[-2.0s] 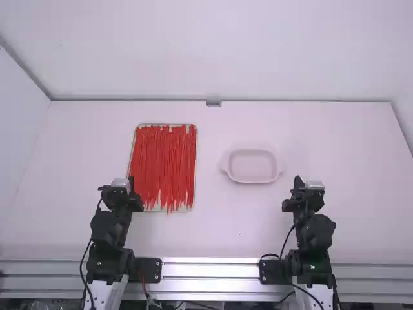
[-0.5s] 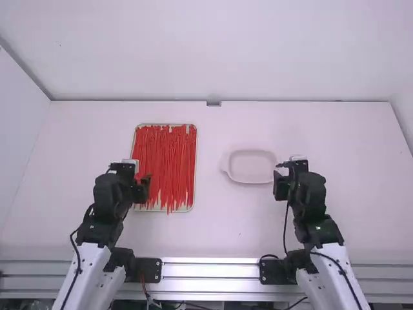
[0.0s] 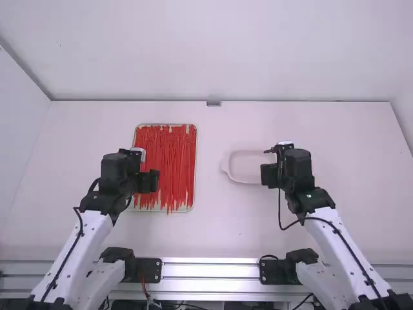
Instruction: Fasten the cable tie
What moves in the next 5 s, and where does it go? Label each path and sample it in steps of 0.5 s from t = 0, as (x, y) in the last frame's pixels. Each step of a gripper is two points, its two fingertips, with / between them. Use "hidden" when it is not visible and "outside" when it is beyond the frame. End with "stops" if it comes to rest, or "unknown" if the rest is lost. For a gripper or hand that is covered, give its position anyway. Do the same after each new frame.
robot's left gripper: (138, 172)/(160, 173) (140, 170)/(165, 171) (141, 169)/(166, 170) (143, 166)/(168, 166) (146, 146)/(171, 145) (160, 131)/(182, 131) (157, 125)/(180, 124) (157, 128)/(179, 127) (155, 131)/(177, 130) (155, 131)/(177, 130) (154, 137)/(177, 135)
robot's right gripper: (262, 166)/(286, 163) (255, 166)/(281, 160) (253, 166)/(280, 160) (253, 166)/(279, 160) (246, 166)/(272, 159) (231, 162)/(256, 152) (223, 161)/(247, 149) (227, 158)/(251, 148) (230, 158)/(254, 149) stops

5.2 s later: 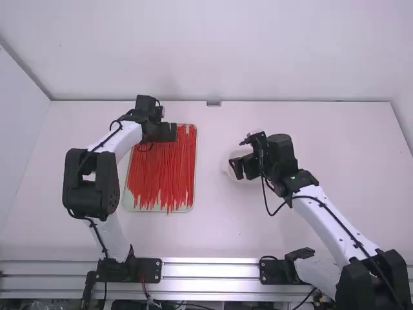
robot's left gripper: (154, 137)/(177, 135) (157, 142)/(180, 140) (158, 137)/(181, 136) (151, 117)/(175, 115) (154, 127)/(176, 124) (157, 133)/(179, 130) (161, 131)/(182, 129) (165, 131)/(178, 129) (164, 131)/(176, 129) stops

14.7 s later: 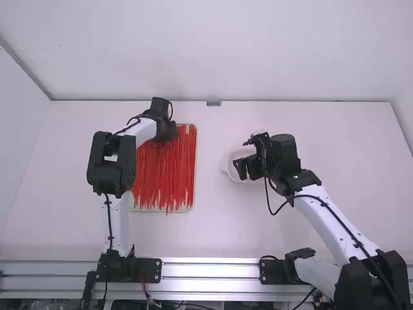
red cable tie: (172, 161) (170, 161) (166, 159) (163, 156) (154, 147) (152, 148) (160, 152) (183, 158) (200, 160) (209, 159) (215, 157)
robot's left gripper: (170, 135)/(170, 135) (170, 135)/(170, 135) (167, 130)/(167, 130) (159, 115)/(159, 115) (147, 101)/(147, 101) (142, 108)/(142, 108) (164, 126)/(164, 126) (188, 128)/(188, 128) (209, 132)/(209, 132) (214, 130)/(214, 130) (216, 131)/(216, 131)
robot's right gripper: (234, 162)/(257, 153) (234, 162)/(257, 153) (234, 162)/(257, 153) (234, 160)/(257, 151) (230, 156)/(253, 146) (226, 154)/(245, 141) (218, 164)/(226, 141) (209, 168)/(212, 138) (208, 162)/(212, 133) (207, 157)/(210, 138) (209, 145)/(209, 145)

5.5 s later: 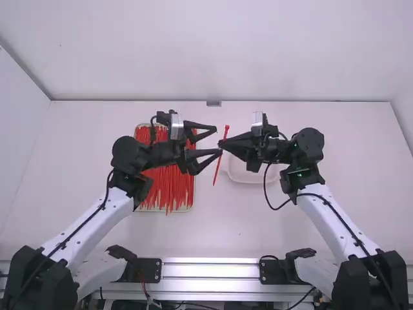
red cable tie: (221, 154) (222, 159) (221, 163) (217, 167) (214, 168) stops
robot's left gripper: (216, 129)/(221, 151) (213, 121)/(218, 148) (215, 127)/(217, 156) (216, 136)/(217, 149) (216, 140)/(216, 146) (217, 140)/(217, 147) (217, 141)/(217, 146) (217, 139)/(217, 148) (218, 142)/(218, 145) (218, 144)/(218, 144) (218, 139)/(218, 139)
robot's right gripper: (220, 143)/(220, 143) (223, 148)/(223, 148) (217, 154)/(217, 154) (212, 159)/(212, 159) (211, 159)/(211, 159) (211, 159)/(211, 159) (211, 159)/(211, 159) (211, 159)/(211, 159) (211, 159)/(211, 159) (211, 157)/(211, 157) (213, 174)/(210, 142)

